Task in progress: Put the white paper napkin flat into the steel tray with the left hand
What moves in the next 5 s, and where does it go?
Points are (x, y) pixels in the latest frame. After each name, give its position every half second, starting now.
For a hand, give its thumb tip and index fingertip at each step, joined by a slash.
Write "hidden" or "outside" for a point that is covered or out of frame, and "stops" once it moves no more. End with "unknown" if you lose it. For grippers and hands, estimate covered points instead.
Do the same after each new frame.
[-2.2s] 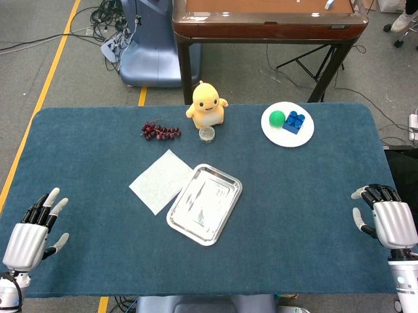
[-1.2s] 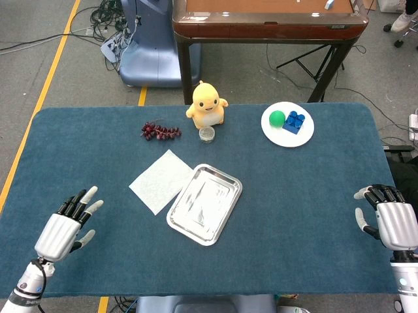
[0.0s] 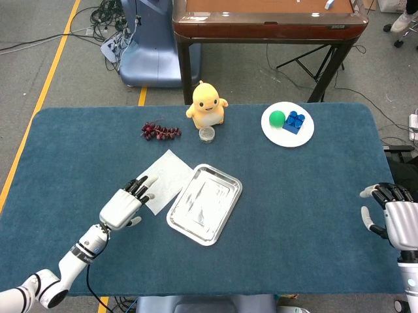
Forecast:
left robot hand: (140, 218)/(153, 196) (144, 213)/(156, 193) (145, 211)/(157, 190) (144, 209)/(156, 188) (143, 209)/(155, 189) (143, 210)/(155, 190) (144, 210)/(156, 192) (146, 210)/(156, 194) (149, 209)/(157, 196) (151, 208)/(157, 197) (152, 206)/(157, 198)

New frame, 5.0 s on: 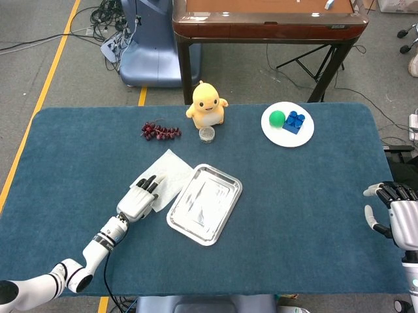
white paper napkin: (163, 181) (162, 182) (161, 182) (161, 181) (160, 178) (157, 176) (155, 176) (161, 182) (170, 190) (179, 199) (185, 206)
left robot hand: (152, 206)/(157, 198) (153, 205)/(156, 200) (152, 203)/(155, 198) (153, 199)/(154, 195) (148, 193)/(149, 189) (143, 187)/(143, 183) (139, 186)/(139, 181) (147, 195)/(148, 190) (155, 206)/(156, 201) (163, 217)/(164, 213) (171, 226)/(173, 222)
right robot hand: (368, 207)/(364, 194) (368, 207)/(364, 194) (368, 206)/(365, 193) (368, 206)/(365, 193) (368, 206)/(365, 193) (368, 206)/(364, 193) (368, 206)/(364, 193) (369, 206)/(367, 193) (372, 208)/(370, 195) (375, 212)/(372, 198) (377, 218)/(374, 203)

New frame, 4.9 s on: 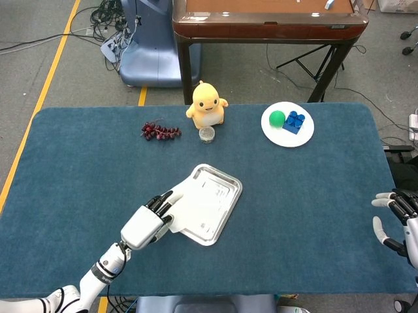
white paper napkin: (185, 205) (188, 209) (190, 210) (194, 211) (198, 211) (199, 210) stops
left robot hand: (170, 225)/(172, 221) (175, 230)/(179, 226) (178, 232)/(182, 228) (183, 234)/(188, 230) (187, 235)/(194, 230) (187, 234)/(195, 228) (182, 233)/(192, 223) (183, 235)/(191, 230) (183, 235)/(190, 230) (186, 235)/(193, 229) (188, 233)/(195, 227)
right robot hand: (376, 218)/(373, 203) (379, 218)/(376, 203) (381, 220)/(378, 204) (383, 222)/(379, 206) (385, 222)/(382, 207) (388, 222)/(385, 206) (387, 221)/(385, 206) (390, 222)/(387, 206) (391, 223)/(389, 207) (394, 223)/(391, 207) (395, 224)/(392, 208)

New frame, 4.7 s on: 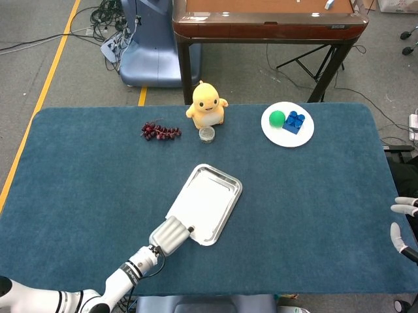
left robot hand: (187, 234)/(194, 228) (188, 233)/(195, 227) (190, 232)/(197, 226) (192, 231)/(199, 225) (194, 232)/(201, 225) (195, 232)/(203, 226) (195, 232)/(203, 225) (184, 228)/(193, 218) (157, 218)/(170, 202) (112, 215)/(126, 193) (79, 224)/(90, 200)
right robot hand: (394, 224)/(392, 208) (395, 224)/(393, 208) (396, 224)/(394, 207) (398, 223)/(395, 207) (399, 223)/(396, 207) (399, 224)/(397, 208) (397, 226)/(395, 210) (393, 226)/(391, 211) (387, 223)/(384, 208) (375, 221)/(373, 206) (373, 215)/(371, 202)

